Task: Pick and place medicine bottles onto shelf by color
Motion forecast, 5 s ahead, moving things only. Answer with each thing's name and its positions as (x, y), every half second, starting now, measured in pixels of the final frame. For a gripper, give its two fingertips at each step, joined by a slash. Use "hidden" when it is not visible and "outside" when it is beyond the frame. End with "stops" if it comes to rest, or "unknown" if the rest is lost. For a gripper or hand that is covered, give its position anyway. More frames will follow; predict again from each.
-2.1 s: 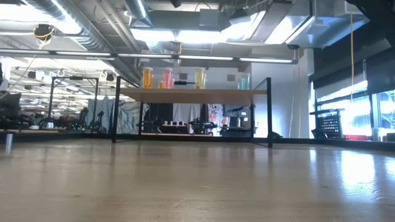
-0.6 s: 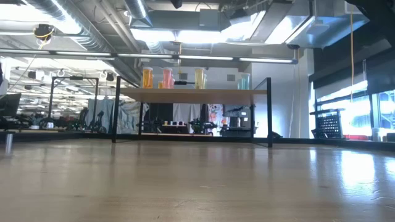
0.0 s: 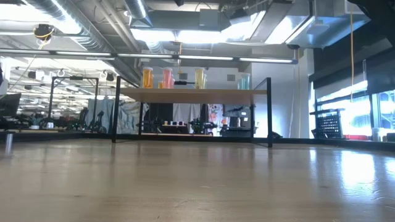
teal medicine bottle: hidden hidden hidden hidden hidden hidden hidden (244, 53) (245, 62) (245, 71) (246, 75)
robot's right gripper: outside outside outside outside outside outside/(226, 4) (239, 33)/(245, 36) (240, 59)/(247, 61) (239, 74)/(246, 75) (241, 77)/(248, 78) (239, 78)/(247, 79)

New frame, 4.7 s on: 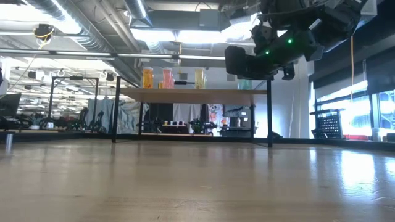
robot's right gripper: (237, 78)/(245, 79) (239, 79)/(247, 81) (239, 79)/(247, 81) (236, 81)/(247, 83) (240, 79)/(252, 81) (241, 79)/(252, 81) (239, 77)/(251, 79) (243, 75)/(255, 76) (243, 69)/(255, 70) (249, 55)/(262, 55) (264, 19)/(276, 21)

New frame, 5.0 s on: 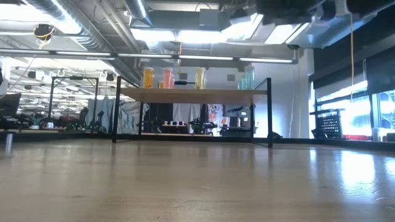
robot's left gripper: outside outside outside outside outside outside outside outside outside (90, 22)/(90, 22) (93, 41)/(93, 41)
robot's right gripper: (264, 19)/(276, 21) outside outside outside outside outside outside outside outside (336, 4)/(336, 4) (339, 6)/(339, 7)

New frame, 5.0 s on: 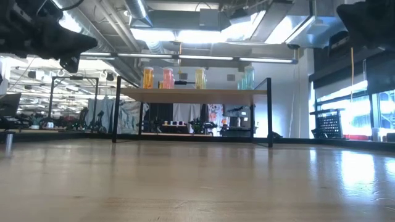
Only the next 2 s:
robot's right gripper: (339, 6)/(339, 7) (330, 19)/(328, 20) stops

